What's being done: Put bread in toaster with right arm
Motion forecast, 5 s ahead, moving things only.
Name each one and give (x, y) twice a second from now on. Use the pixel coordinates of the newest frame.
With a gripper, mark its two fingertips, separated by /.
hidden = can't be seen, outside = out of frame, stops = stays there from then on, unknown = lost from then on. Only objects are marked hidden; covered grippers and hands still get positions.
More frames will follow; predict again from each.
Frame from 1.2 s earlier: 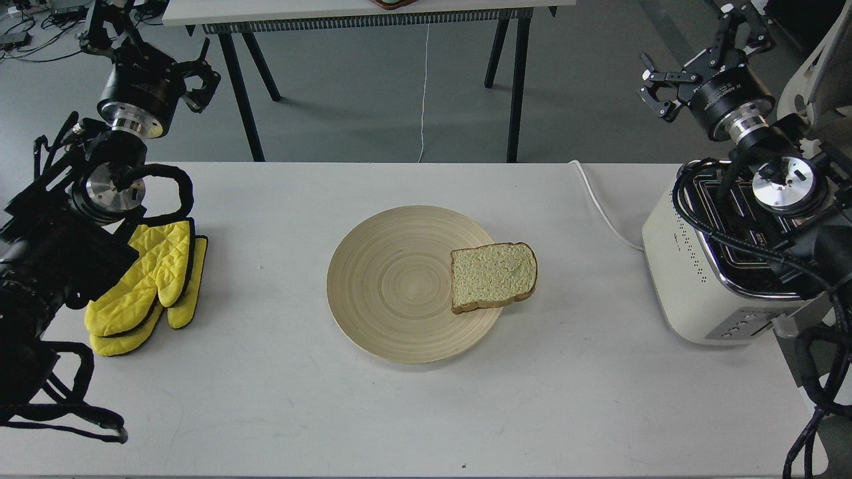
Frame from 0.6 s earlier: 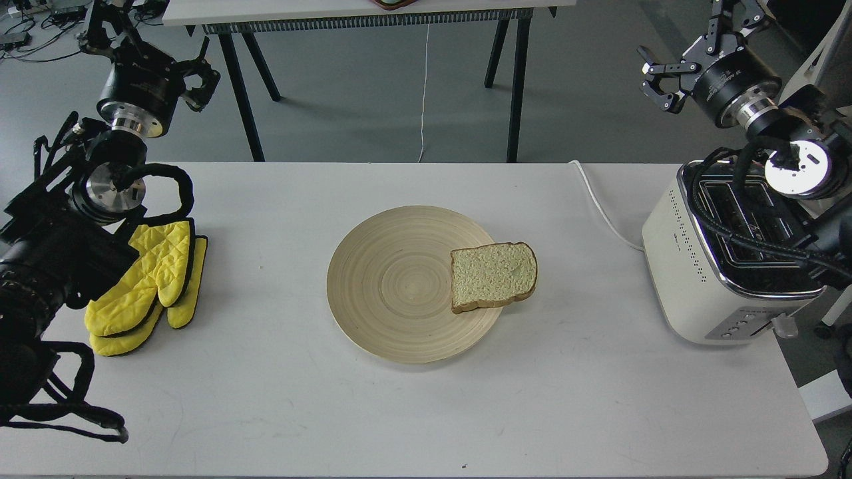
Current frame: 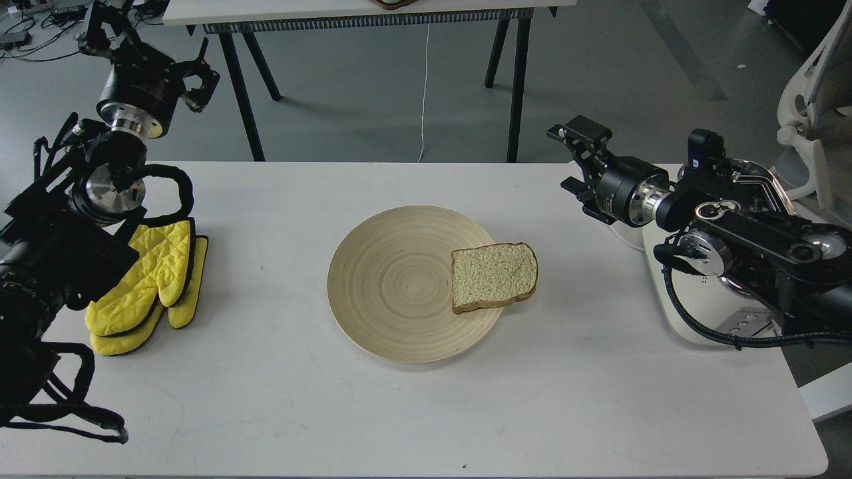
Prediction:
slice of bread: (493, 277) (493, 277) (492, 277) (486, 276) (567, 203) (697, 152) (751, 181) (771, 202) (746, 218) (739, 219) (735, 218)
robot's right gripper: (560, 126)/(572, 172) (520, 231)/(547, 260) (522, 248)/(535, 261) (513, 254)/(515, 256) (565, 174)/(567, 176) (724, 114)/(727, 114) (803, 131)/(806, 132) (801, 164)/(804, 165) (768, 167)/(802, 175) (734, 73)/(770, 109) outside/(689, 24)

